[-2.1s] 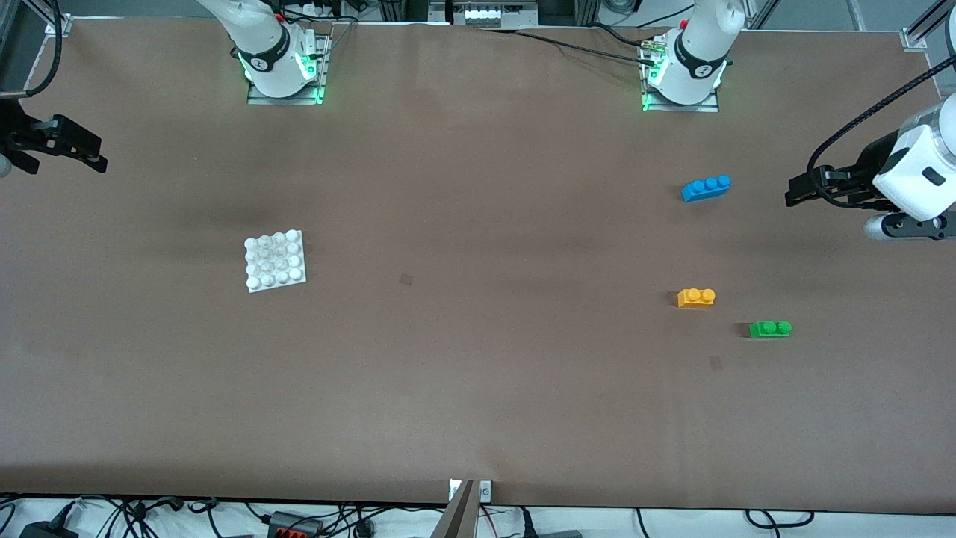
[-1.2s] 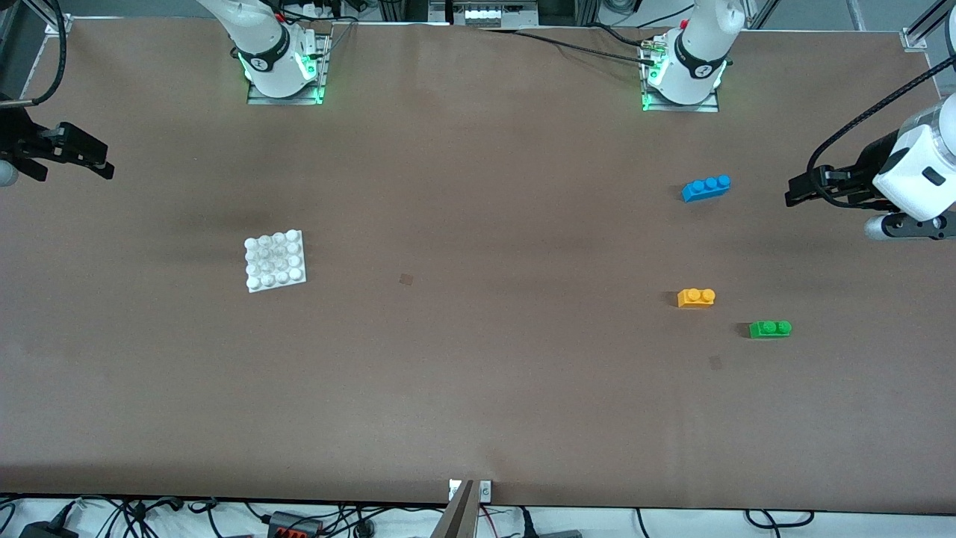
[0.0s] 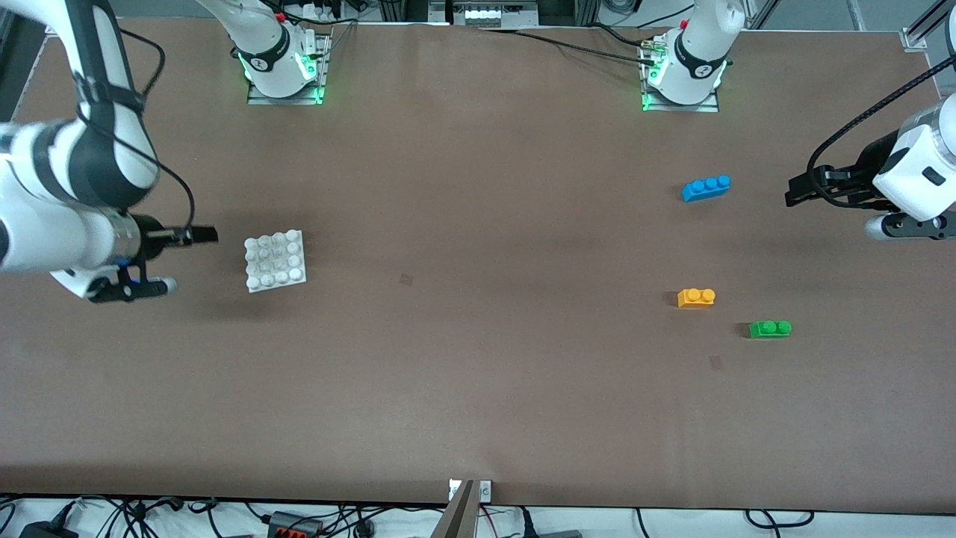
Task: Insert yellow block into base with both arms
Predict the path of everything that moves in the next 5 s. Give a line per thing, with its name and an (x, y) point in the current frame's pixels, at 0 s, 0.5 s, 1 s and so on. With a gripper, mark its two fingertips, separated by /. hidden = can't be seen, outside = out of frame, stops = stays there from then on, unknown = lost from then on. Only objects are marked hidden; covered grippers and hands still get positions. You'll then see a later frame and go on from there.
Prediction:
white studded base plate: (275, 260) (275, 260) (275, 260) (275, 260) (276, 260) (278, 260) (299, 259) (344, 255) (408, 262) stops
robot's right gripper: (168, 240)/(213, 235) (222, 275)/(261, 269) (243, 270)/(278, 262) (242, 266)/(277, 260) (247, 265)/(270, 261) (248, 265)/(271, 261) (269, 263)/(291, 258) (317, 256)/(340, 254) (371, 255)/(390, 256) stops

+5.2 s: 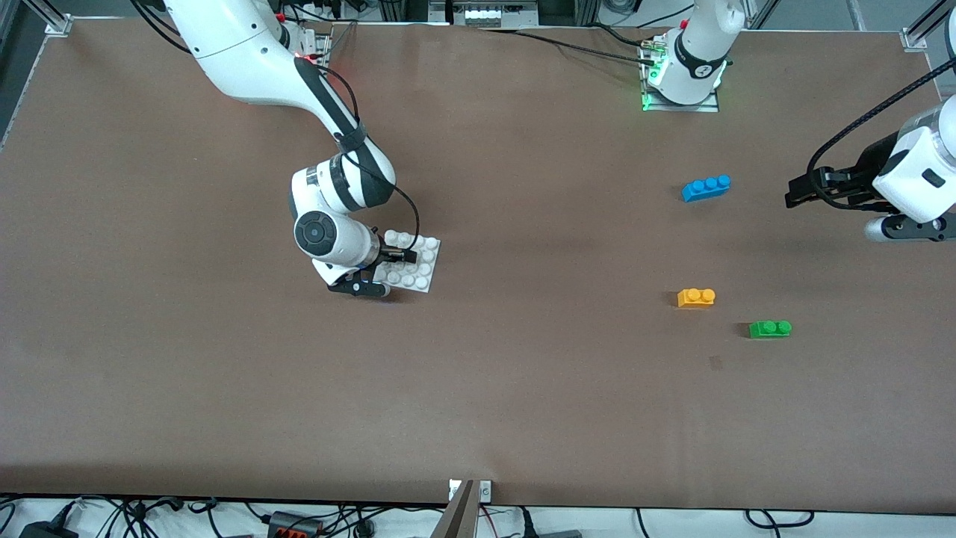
white studded base plate: (408, 262) (428, 263) (478, 267) (478, 272) (478, 272) (490, 272) (498, 266) stops
yellow block: (696, 297) (696, 297) (696, 297) (696, 297) (696, 297) (696, 297) (696, 298) (691, 298) (682, 295) (673, 292) (651, 261)
robot's left gripper: (788, 202)/(845, 201) (762, 216)/(816, 216) (722, 270)/(770, 270) (692, 285)/(733, 283) (684, 297)/(724, 296) (680, 304)/(719, 303) (679, 303)/(718, 301) (677, 300)/(715, 299) (680, 301)/(708, 300) (665, 294)/(693, 294) (649, 265)/(680, 268)
robot's right gripper: (380, 256)/(397, 258) (380, 257)/(396, 258) (446, 259)/(463, 261) (459, 264)/(476, 265) (467, 259)/(484, 259) (479, 260)/(496, 259) (496, 243)/(513, 240) (499, 240)/(518, 236) (419, 255)/(442, 247) (282, 267)/(311, 257) (188, 237)/(240, 220)

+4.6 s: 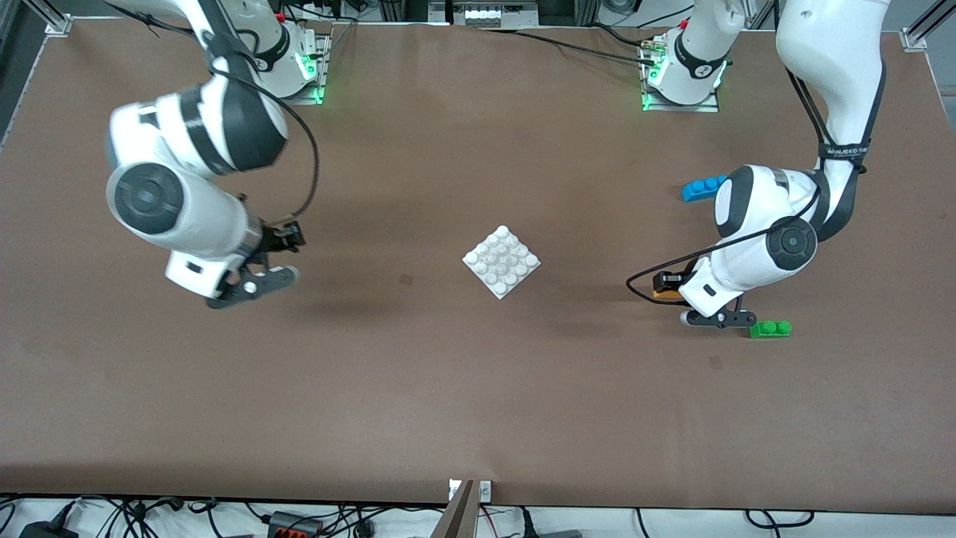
yellow block: (671, 291) (645, 253) hidden hidden hidden hidden (512, 266) (508, 255) stops
robot's left gripper: (658, 289)/(687, 290) (641, 253)/(674, 258) (602, 225)/(635, 235) (568, 195)/(604, 201) (566, 232)/(599, 238) (538, 268)/(568, 278) (499, 255)/(523, 273) (497, 236)/(518, 256) stops
robot's right gripper: (259, 259)/(293, 247) (177, 235)/(230, 216) (132, 208)/(186, 189) (103, 196)/(159, 181) (71, 204)/(133, 189) stops

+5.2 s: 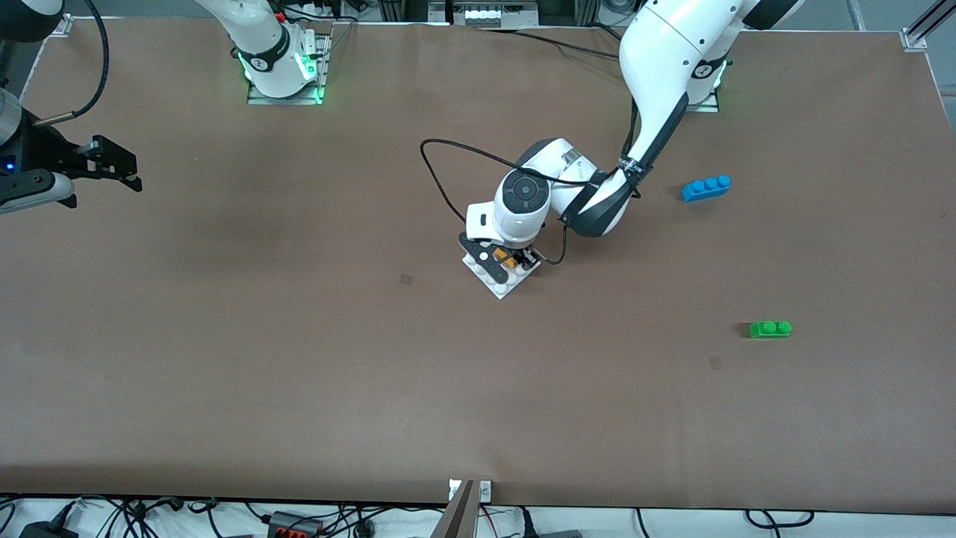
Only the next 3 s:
robot's left gripper: (496, 241)/(515, 261) (496, 243)/(515, 262) (505, 233)/(536, 260) (632, 243)/(680, 261) (829, 226)/(882, 225) (809, 213)/(868, 217) (816, 202)/(878, 203)
robot's right gripper: (77, 202)/(137, 187) (79, 202)/(139, 187) (81, 203)/(141, 187) (82, 203)/(141, 187) (77, 199)/(137, 188) (62, 174)/(122, 173) (62, 181)/(121, 182)

